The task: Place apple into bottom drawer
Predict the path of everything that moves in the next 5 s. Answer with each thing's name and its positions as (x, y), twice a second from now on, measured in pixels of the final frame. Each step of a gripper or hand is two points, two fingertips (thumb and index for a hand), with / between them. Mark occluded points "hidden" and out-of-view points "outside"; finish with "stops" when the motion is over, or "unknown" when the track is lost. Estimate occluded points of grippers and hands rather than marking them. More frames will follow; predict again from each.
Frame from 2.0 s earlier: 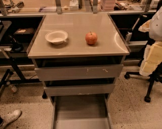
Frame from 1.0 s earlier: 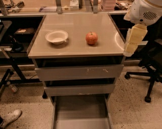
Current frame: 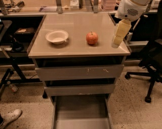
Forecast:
robot gripper: (115, 47)/(115, 17) (103, 41)/(106, 17) (96, 39)/(99, 18) (91, 38)/(94, 19) (90, 41)/(93, 23) (89, 43)/(91, 27) (88, 45)/(91, 29) (88, 47)/(91, 32) (87, 46)/(90, 35) (87, 46)/(90, 36) (89, 44)/(91, 34)
human hand: outside (2, 78)/(0, 80) outside (4, 83)/(1, 85) (6, 86)/(2, 87) (7, 89)/(3, 89) (8, 92)/(3, 92) (7, 94)/(2, 94) outside outside outside

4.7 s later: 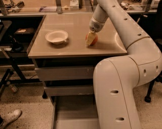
red apple: (92, 39) (93, 37) (98, 35) (103, 36) (103, 43) (103, 50) (101, 66) (99, 78) (96, 84) (93, 92) (91, 97)
robot gripper: (87, 46)/(90, 36) (89, 43)/(91, 34) (93, 41)/(95, 31) (97, 42)/(98, 32) (96, 49)/(98, 40) (96, 57)/(98, 47) (93, 71)/(95, 62) (91, 83)/(93, 74) (89, 88)/(91, 79) (85, 94)/(88, 87) (83, 99)/(87, 92)

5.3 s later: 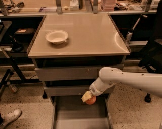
red apple: (90, 99) (87, 103) (85, 106) (83, 109) (81, 113) (80, 115) (79, 117) (78, 119) (79, 121) (81, 120) (82, 119)
robot gripper: (83, 101)/(86, 95) (80, 104)/(83, 98) (78, 107)/(81, 101) (76, 110)/(79, 105) (75, 113)/(78, 108) (74, 115)/(77, 110) (73, 116)/(76, 112) (72, 118)/(75, 114) (74, 119)/(76, 116) (76, 118)/(78, 115) (77, 117)/(80, 114)

